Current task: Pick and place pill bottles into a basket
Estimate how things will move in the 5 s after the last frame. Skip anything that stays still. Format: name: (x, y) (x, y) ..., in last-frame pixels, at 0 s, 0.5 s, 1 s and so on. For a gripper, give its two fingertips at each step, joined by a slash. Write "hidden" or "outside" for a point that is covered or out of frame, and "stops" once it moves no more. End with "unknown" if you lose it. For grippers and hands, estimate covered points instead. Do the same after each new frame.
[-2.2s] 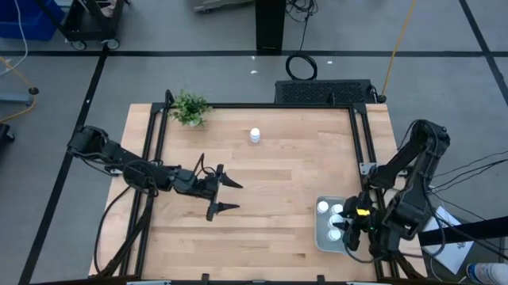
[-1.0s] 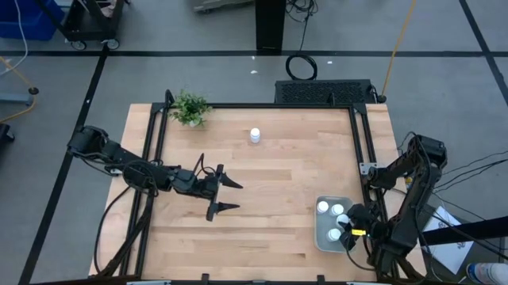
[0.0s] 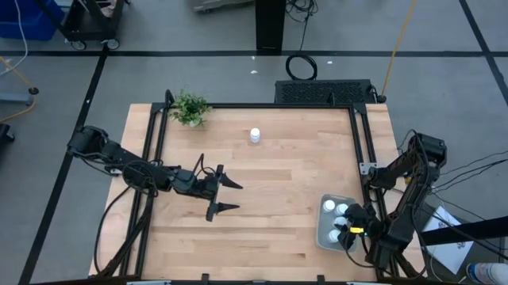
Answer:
robot's left gripper: (243, 189)/(240, 207) (243, 188)/(240, 207) (243, 188)/(240, 206) (239, 165)/(244, 180) (238, 157)/(244, 171) (237, 159)/(243, 173) (239, 172)/(242, 188) stops
robot's right gripper: (336, 223)/(343, 215) (336, 222)/(341, 215) (328, 212)/(332, 204) (307, 198)/(310, 187) (284, 171)/(288, 161) (273, 153)/(276, 144) (261, 144)/(264, 133) (253, 132)/(257, 120) (252, 132)/(257, 121) (252, 137)/(256, 125) (251, 138)/(255, 126)

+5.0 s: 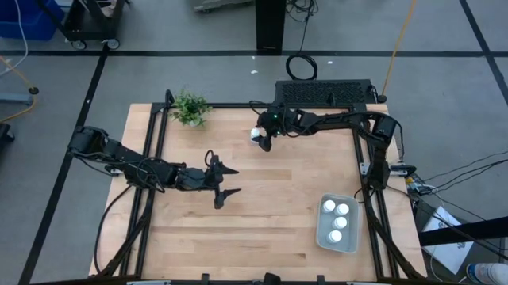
white pill bottle: (255, 135) (255, 135) (255, 135) (256, 132) (266, 127) (283, 139) (301, 164) (317, 187) (321, 203) (326, 219) (328, 222)
robot's right gripper: (251, 138)/(255, 126) (252, 138)/(256, 127) (252, 135)/(254, 129) (252, 133)/(254, 127) (260, 124)/(262, 118) (287, 131)/(290, 123) (303, 160)/(306, 152) (314, 192)/(317, 184) (320, 215)/(323, 207) (325, 224)/(329, 216) (327, 219)/(332, 213)

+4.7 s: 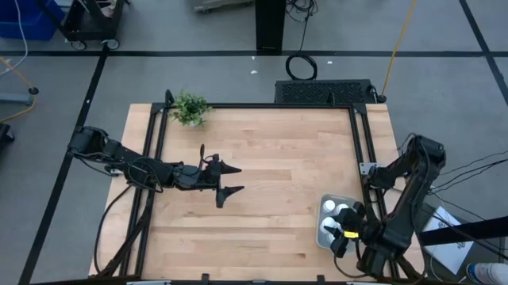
robot's left gripper: (242, 171)/(245, 187) (242, 171)/(245, 187) (242, 171)/(245, 187) (242, 171)/(245, 187) (242, 171)/(245, 187) (241, 165)/(245, 181) (244, 184)/(241, 202) (245, 191)/(236, 207) (244, 178)/(237, 193) (228, 168)/(223, 183) (220, 165)/(215, 180)
robot's right gripper: (325, 224)/(329, 217) (326, 218)/(331, 212) (323, 215)/(328, 209) (321, 220)/(326, 212) (321, 219)/(328, 208) (318, 209)/(323, 196) (315, 193)/(319, 179) (310, 201)/(305, 187) (314, 193)/(308, 181) (319, 188)/(313, 176) (325, 183)/(319, 171)

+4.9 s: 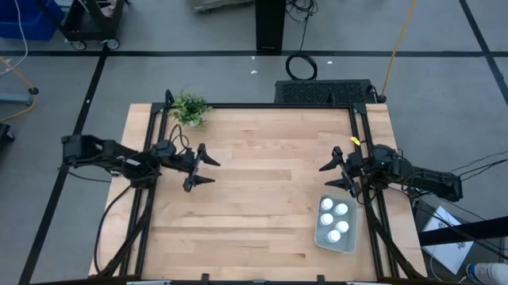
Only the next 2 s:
robot's left gripper: (221, 166)/(215, 181) (216, 164)/(212, 179) (209, 164)/(204, 180) (202, 160)/(199, 176) (200, 155)/(200, 171)

